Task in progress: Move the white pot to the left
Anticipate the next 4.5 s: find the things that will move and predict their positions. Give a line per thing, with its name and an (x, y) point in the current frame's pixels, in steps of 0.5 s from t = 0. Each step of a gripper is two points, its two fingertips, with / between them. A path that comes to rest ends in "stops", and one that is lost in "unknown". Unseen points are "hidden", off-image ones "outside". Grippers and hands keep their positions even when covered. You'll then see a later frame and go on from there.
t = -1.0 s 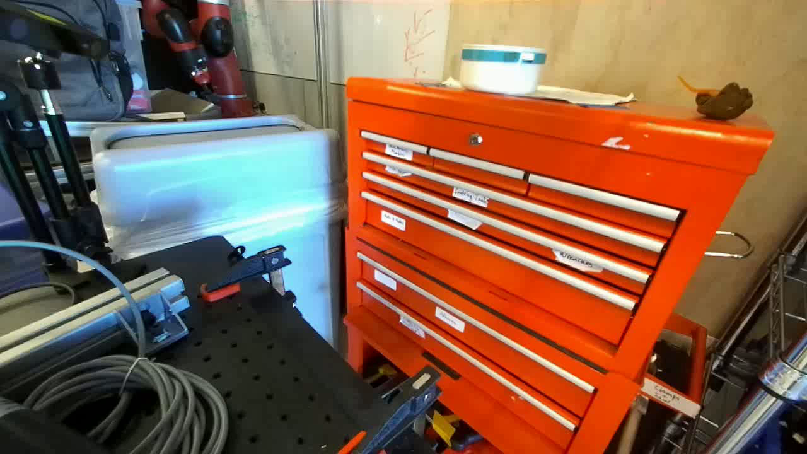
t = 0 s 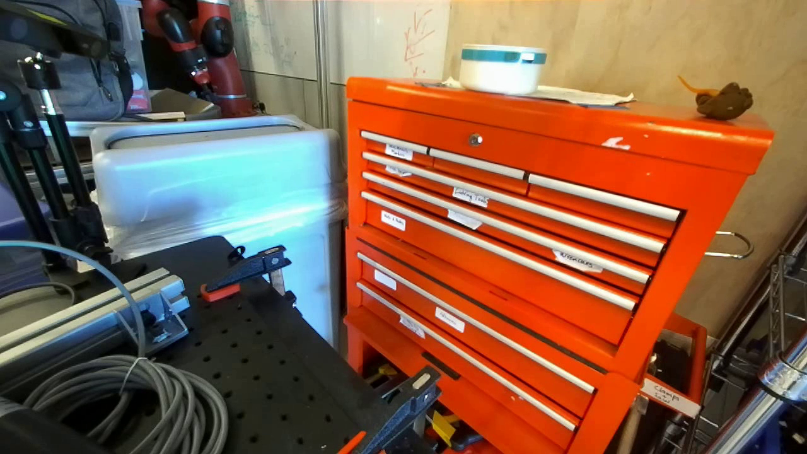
white pot with teal band: (502, 69) (502, 69) (502, 69) (502, 69) (496, 61) (488, 48) (479, 35) (439, 33) (413, 49) (407, 60)
black robot gripper: outside (399, 3)/(477, 13) (414, 11)/(478, 15) (419, 45)/(477, 44) (425, 53)/(469, 51) (430, 48)/(458, 46) (436, 43)/(447, 42) (403, 39)/(409, 39) (381, 45)/(392, 46) (371, 38)/(399, 42)

